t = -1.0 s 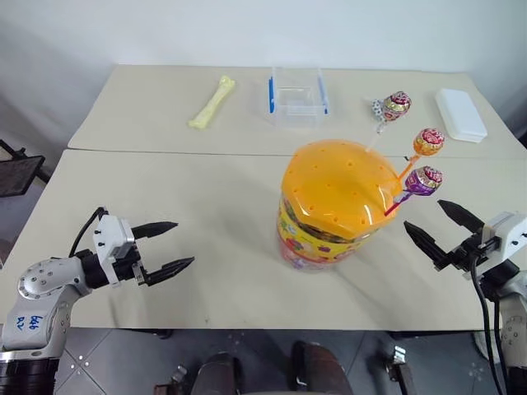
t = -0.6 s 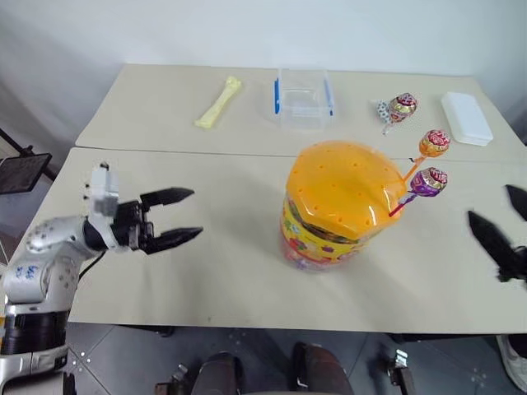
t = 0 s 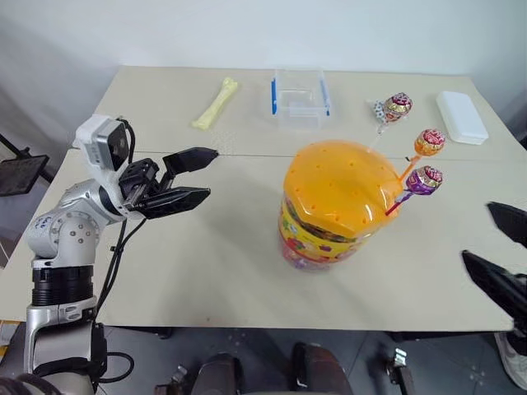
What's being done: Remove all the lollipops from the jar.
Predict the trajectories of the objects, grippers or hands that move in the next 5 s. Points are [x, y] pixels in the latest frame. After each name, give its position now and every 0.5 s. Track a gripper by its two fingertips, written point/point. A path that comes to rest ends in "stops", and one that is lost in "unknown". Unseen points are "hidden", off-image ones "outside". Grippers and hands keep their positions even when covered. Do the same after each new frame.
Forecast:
orange lollipop: [431, 151] [431, 151] [431, 151] [447, 144] [506, 137] [475, 246] [466, 273] stops
purple lollipop: [424, 189] [424, 189] [424, 189] [424, 189] [424, 189] [424, 189] [424, 189] [424, 189] [424, 189] [495, 145] [496, 222]
left gripper: [219, 153]/[211, 192] [231, 161]/[222, 200] [235, 150]/[231, 189] [242, 142]/[237, 182] [254, 150]/[245, 195] [265, 198]/[250, 251] [250, 179]/[243, 222] [254, 169]/[243, 210] [261, 170]/[245, 212] [268, 163]/[254, 212] [272, 188]/[260, 242]
right gripper: [487, 204]/[461, 252] [453, 166]/[432, 205] [422, 144]/[401, 174] [422, 153]/[416, 161] [491, 134]/[487, 138] [469, 260]/[465, 262] [465, 228]/[452, 254] [420, 200]/[402, 237] [396, 200]/[387, 222] [475, 142]/[471, 149] [490, 228]/[487, 231]

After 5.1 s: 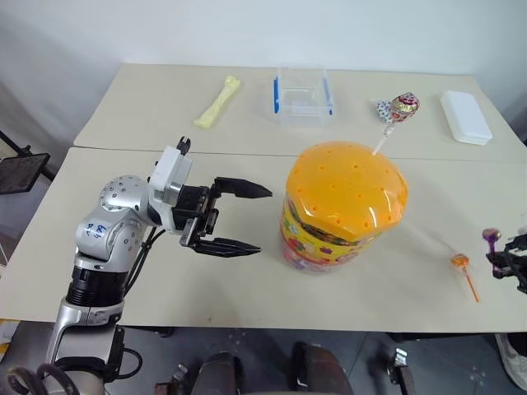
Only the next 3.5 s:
purple lollipop: [492, 244] [465, 253] [469, 255] stops
red and gold lollipop with white stick: [402, 116] [402, 116] [402, 116] [405, 112] [455, 72] [439, 129] [423, 187] [414, 221]
left gripper: [273, 194]/[261, 249] [263, 155]/[259, 211] [222, 94]/[229, 126] [240, 115]/[242, 151] [248, 116]/[245, 155] [238, 143]/[236, 183] [229, 170]/[227, 211] [211, 193]/[213, 230]
right gripper: [489, 253]/[486, 256] [483, 208]/[457, 233] [415, 120]/[396, 152] [379, 128]/[368, 149] [408, 96]/[403, 100] [430, 135]/[417, 149] [453, 173]/[431, 198] [443, 195]/[420, 233]

